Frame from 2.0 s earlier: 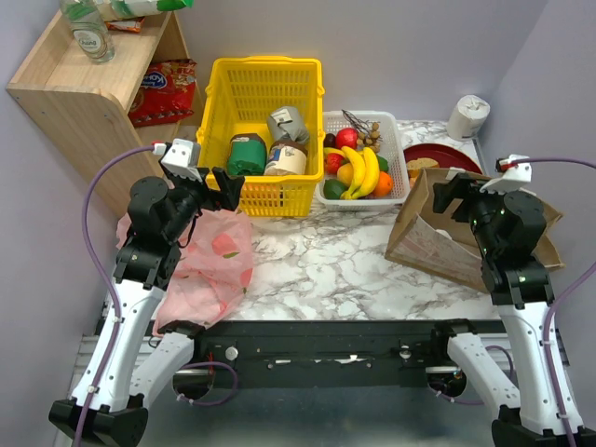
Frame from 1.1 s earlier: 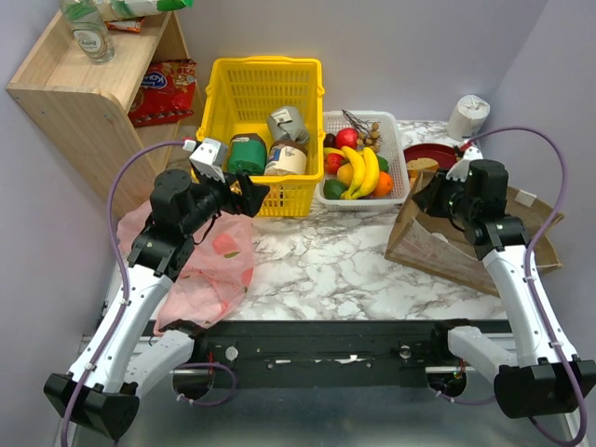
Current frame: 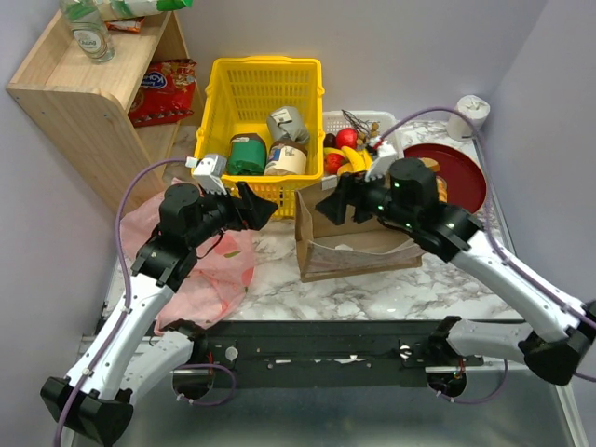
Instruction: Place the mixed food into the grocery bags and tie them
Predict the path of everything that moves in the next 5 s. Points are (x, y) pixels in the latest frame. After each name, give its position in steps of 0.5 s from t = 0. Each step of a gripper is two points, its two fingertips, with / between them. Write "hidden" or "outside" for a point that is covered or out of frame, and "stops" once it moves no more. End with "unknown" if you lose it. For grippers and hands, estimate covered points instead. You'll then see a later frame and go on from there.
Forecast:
brown paper bag: (366, 226) (366, 226) (365, 226) (357, 228) (348, 229) stops
robot's left gripper: (251, 201)/(277, 204) (276, 209)/(300, 211) (293, 209)/(312, 210) (293, 202)/(293, 202) (260, 197)/(284, 206) (176, 92)/(221, 99) (91, 44)/(135, 39) (54, 35)/(97, 25) (64, 40)/(104, 31) (67, 41)/(106, 31) (62, 31)/(98, 19)
robot's right gripper: (318, 204)/(343, 197) (413, 193)/(448, 196) (420, 210)/(443, 210) (433, 211)/(433, 211) (421, 214)/(426, 214) (402, 211)/(433, 210) (394, 208)/(423, 205) (393, 205)/(421, 202) stops

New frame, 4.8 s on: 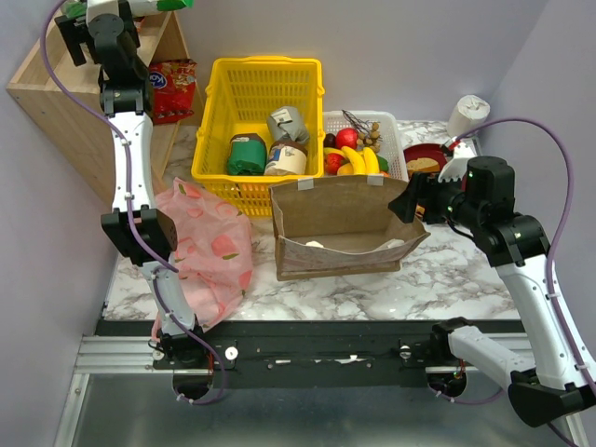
clear glass bottle: (88, 28) (88, 28) (88, 26) hidden hidden hidden hidden (130, 11) (204, 39) (274, 118) (352, 206)
robot's left gripper: (64, 36)/(102, 25) (65, 25)/(96, 16) (73, 21)/(104, 12) (78, 20)/(109, 13) (80, 19)/(111, 11) (83, 15)/(114, 8) (87, 4)/outside (122, 3)/(154, 2) (192, 44)/(222, 47) (267, 114)/(294, 126) (348, 199)/(365, 219)
robot's right gripper: (391, 203)/(418, 201) (391, 202)/(419, 199) (391, 202)/(419, 199) (391, 202)/(418, 199) (391, 202)/(418, 200) (390, 203)/(417, 200) (390, 203)/(417, 200) (388, 201)/(415, 197) (388, 201)/(415, 196) (398, 201)/(426, 198) (400, 212)/(424, 210)

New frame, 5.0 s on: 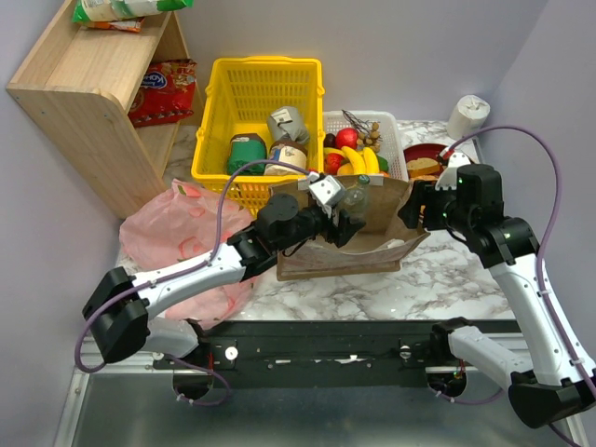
clear glass bottle: (352, 207) (356, 223) (359, 237) stops
robot's left gripper: (348, 199)/(365, 219) (350, 218)/(365, 237) (352, 234)/(365, 252) (355, 234)/(369, 250) (356, 221)/(375, 244) (323, 196)/(349, 218) (235, 133)/(273, 135) (201, 46)/(228, 23) (186, 20)/outside outside outside
robot's right gripper: (400, 212)/(424, 210) (411, 213)/(415, 213) (408, 216)/(410, 216) (401, 219)/(405, 218) (399, 219)/(406, 218) (395, 216)/(410, 215) (395, 205)/(418, 202) (399, 201)/(423, 197) (396, 205)/(419, 201) stops

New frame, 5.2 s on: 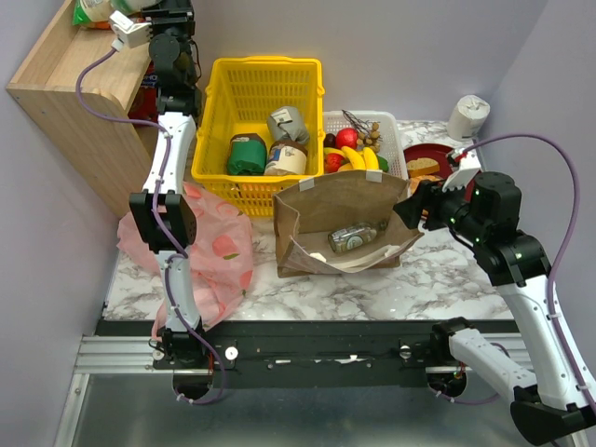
brown paper bag: (345, 223) (345, 223) (345, 223) (345, 223) (345, 224) (345, 225) (345, 235) (345, 244) (344, 240) (343, 239) (343, 228)
green and white chips bag: (129, 5) (140, 8) (198, 19) (273, 75) (319, 129) (319, 181) (331, 192) (371, 189) (396, 196) (400, 206) (383, 219)
robot's left gripper: outside (189, 5)/(189, 5) (238, 2)/(238, 2) (313, 40)/(313, 40) (314, 113)/(314, 113) (324, 167)/(324, 167) (345, 180)/(345, 180) (311, 161)/(332, 181) (270, 206)/(298, 216) (281, 228)/(306, 234) (293, 233)/(294, 233)
robot's right gripper: (396, 205)/(419, 201) (397, 205)/(420, 201) (397, 205)/(420, 201) (398, 185)/(429, 173) (392, 188)/(417, 150) (356, 195)/(369, 152) (332, 196)/(341, 174) (396, 175)/(396, 175) (418, 191)/(418, 191) (429, 198)/(429, 198) (403, 210)/(403, 210)

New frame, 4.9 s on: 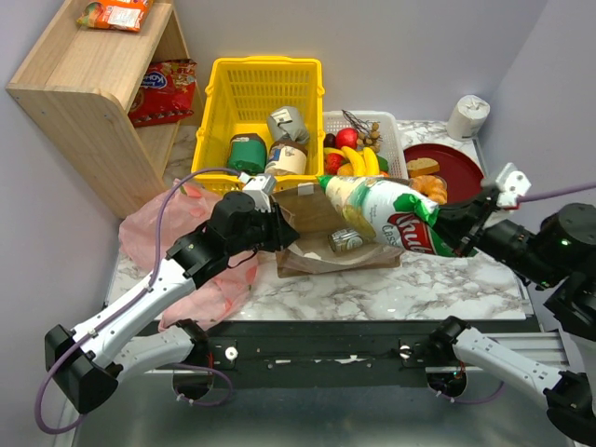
brown paper bag: (343, 228) (342, 226) (342, 225) (343, 226) (345, 227) (347, 229) (386, 237) (439, 253) (473, 253) (477, 254) (481, 254)
green and white chips bag: (393, 216) (343, 232) (338, 231) (344, 230) (344, 228) (346, 229) (384, 242) (444, 262) (475, 253) (475, 251) (476, 249)
robot's left gripper: (294, 233)/(298, 234) (290, 237)/(290, 237) (290, 234)/(290, 234) (288, 231)/(288, 231) (290, 228)/(290, 228) (297, 229)/(297, 229) (343, 255)/(343, 255) (414, 273)/(414, 273) (461, 267)/(461, 267) (446, 245)/(464, 270) (298, 186)/(329, 204)
robot's right gripper: (418, 205)/(418, 205) (344, 216)/(344, 216) (346, 213)/(346, 213) (357, 221)/(386, 207) (384, 197)/(418, 187) (405, 228)/(421, 226) (465, 218)/(465, 218) (520, 229)/(520, 229) (514, 208)/(558, 216) (485, 185)/(532, 190) (391, 180)/(418, 167)

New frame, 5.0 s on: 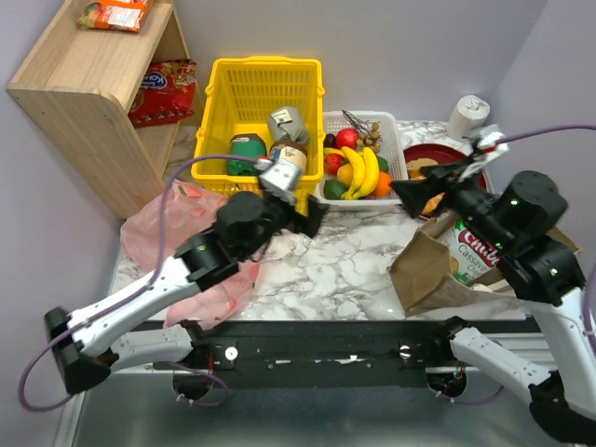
pink plastic bag: (190, 251) (190, 251) (189, 253) (204, 258) (251, 259) (313, 256) (337, 255) (337, 255) (337, 254) (332, 247) (326, 250)
robot's left gripper: (297, 186)/(329, 204) (176, 186)/(212, 183) (169, 198)/(204, 193) (173, 198)/(207, 193) (210, 192)/(241, 199) (268, 216)/(288, 238) (307, 252)/(324, 279) (326, 263)/(353, 282) (335, 276)/(340, 279) (310, 230)/(310, 230) (303, 231)/(303, 231)
robot's right gripper: (390, 180)/(417, 167) (256, 260)/(276, 235) (227, 276)/(246, 253) (249, 268)/(249, 268) (315, 248)/(315, 248) (359, 208)/(359, 208) (357, 194)/(357, 194) (354, 195)/(354, 195) (353, 194)/(353, 194) (346, 203)/(364, 187) (328, 255)/(333, 246)

